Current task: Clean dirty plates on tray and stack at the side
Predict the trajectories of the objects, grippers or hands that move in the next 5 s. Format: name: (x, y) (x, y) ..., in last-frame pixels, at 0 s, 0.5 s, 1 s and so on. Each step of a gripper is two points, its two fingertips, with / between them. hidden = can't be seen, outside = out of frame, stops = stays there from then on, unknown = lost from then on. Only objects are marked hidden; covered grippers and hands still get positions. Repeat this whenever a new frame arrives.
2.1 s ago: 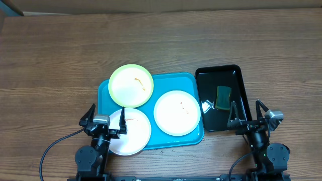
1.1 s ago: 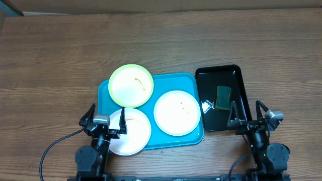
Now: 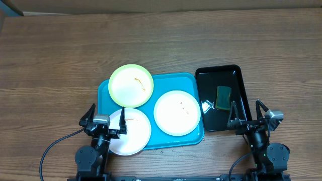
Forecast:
robot's left gripper: (95, 105)/(122, 108) (95, 105)/(122, 108) (95, 105)/(122, 108) (93, 103)/(121, 106) (89, 95)/(120, 100) (123, 89)/(148, 88) (147, 108)/(159, 107) (152, 113)/(160, 112) (153, 113)/(158, 112) (152, 110)/(162, 111) (152, 113)/(163, 113)
robot's right gripper: (233, 103)/(257, 101) (233, 103)/(257, 101) (232, 103)/(255, 101) (236, 101)/(261, 101) (232, 84)/(259, 87) (233, 99)/(261, 104) (232, 97)/(259, 102) (222, 97)/(243, 102) (218, 98)/(239, 103) (217, 104)/(237, 109) (217, 103)/(233, 107)

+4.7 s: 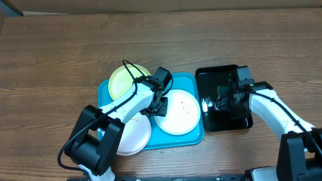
green and yellow sponge: (223, 98) (223, 98) (223, 99) (224, 103) (224, 105) stops
robot's left gripper: (151, 112)/(162, 113) (152, 113)/(163, 112) (156, 112)/(160, 111) (155, 111)/(161, 110) (155, 111)/(159, 111) (147, 113)/(157, 112) (150, 111)/(157, 110) (157, 113)/(157, 113) (147, 108)/(156, 109) (150, 113)/(158, 113) (155, 112)/(157, 112)
robot's right gripper: (218, 106)/(236, 111) (218, 103)/(232, 107) (224, 109)/(225, 109) (220, 100)/(236, 103) (222, 100)/(227, 101) (217, 100)/(229, 103) (219, 104)/(228, 106) (218, 103)/(229, 106) (217, 104)/(229, 106) (216, 105)/(231, 108) (216, 107)/(230, 110)

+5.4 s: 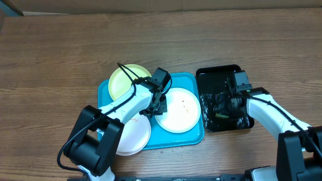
green and yellow sponge: (223, 106) (224, 106) (226, 108) (225, 102) (222, 106) (224, 104) (226, 98) (224, 97) (209, 96) (198, 96) (193, 99)
robot's right gripper: (217, 108)/(229, 110) (219, 101)/(232, 103) (227, 103)/(227, 103) (226, 98)/(226, 98) (219, 105)/(231, 107) (224, 111)/(225, 111) (226, 97)/(226, 97) (227, 98)/(227, 98) (216, 96)/(216, 96) (189, 102)/(189, 102) (191, 103)/(191, 103)

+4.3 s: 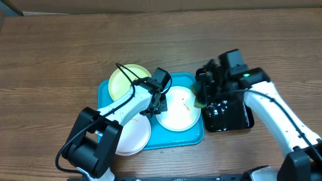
white plate: (178, 109) (178, 109) (178, 109) (178, 109) (178, 109) (178, 109) (177, 108) (177, 108) (177, 108) (176, 109) (169, 109)
green and yellow sponge: (199, 95) (195, 98) (191, 100) (187, 102) (186, 101) (185, 98) (182, 100) (178, 104) (177, 105) (197, 94) (223, 90)
robot's left gripper: (156, 110)/(156, 110) (156, 111)/(156, 110) (156, 110)/(156, 110) (156, 111)/(156, 111) (156, 111)/(156, 111) (156, 111)/(156, 111) (156, 111)/(156, 111) (155, 110)/(155, 110) (155, 110)/(155, 110) (155, 110)/(155, 110) (147, 112)/(147, 112)
robot's right gripper: (197, 97)/(197, 97) (189, 102)/(190, 101) (184, 103)/(194, 100) (189, 105)/(189, 105) (188, 105)/(189, 105) (180, 109)/(181, 109) (184, 92)/(184, 92) (183, 100)/(183, 100) (175, 113)/(175, 113) (199, 89)/(199, 89) (225, 93)/(225, 93)

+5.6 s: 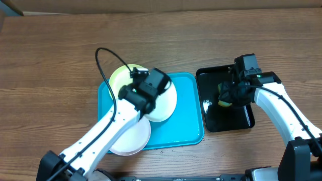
white plate: (156, 99) (166, 89) (179, 95) (179, 108) (181, 112) stops
green and yellow sponge: (225, 95) (228, 96) (226, 103) (225, 103) (226, 103) (226, 103) (225, 103) (225, 103) (225, 104) stops
robot's left gripper: (136, 96)/(136, 96) (147, 89)/(147, 89) (159, 95)/(159, 95) (158, 103)/(158, 103) (159, 107)/(159, 107) (157, 110)/(163, 110) stops
robot's right gripper: (225, 97)/(225, 97) (228, 97)/(229, 97) (223, 103)/(232, 105) (219, 101)/(235, 104) (221, 102)/(233, 103) (221, 102)/(233, 104) (224, 103)/(228, 103) (217, 96)/(236, 99) (222, 99)/(234, 101) (224, 105)/(233, 107) (218, 100)/(236, 104)

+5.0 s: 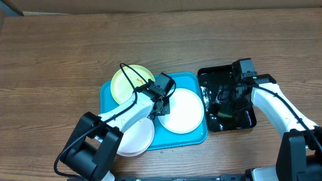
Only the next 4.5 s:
green and yellow sponge: (226, 106) (227, 107) (229, 103) (228, 103) (219, 102) (203, 105) (186, 108) (179, 109) (186, 106) (194, 98)
robot's right gripper: (218, 100)/(236, 104) (227, 109)/(229, 109) (231, 107)/(231, 107) (228, 103)/(228, 103) (216, 101)/(217, 101) (181, 107)/(181, 107) (176, 109)/(176, 109) (175, 111)/(175, 111) (184, 108)/(184, 108) (186, 97)/(186, 97)

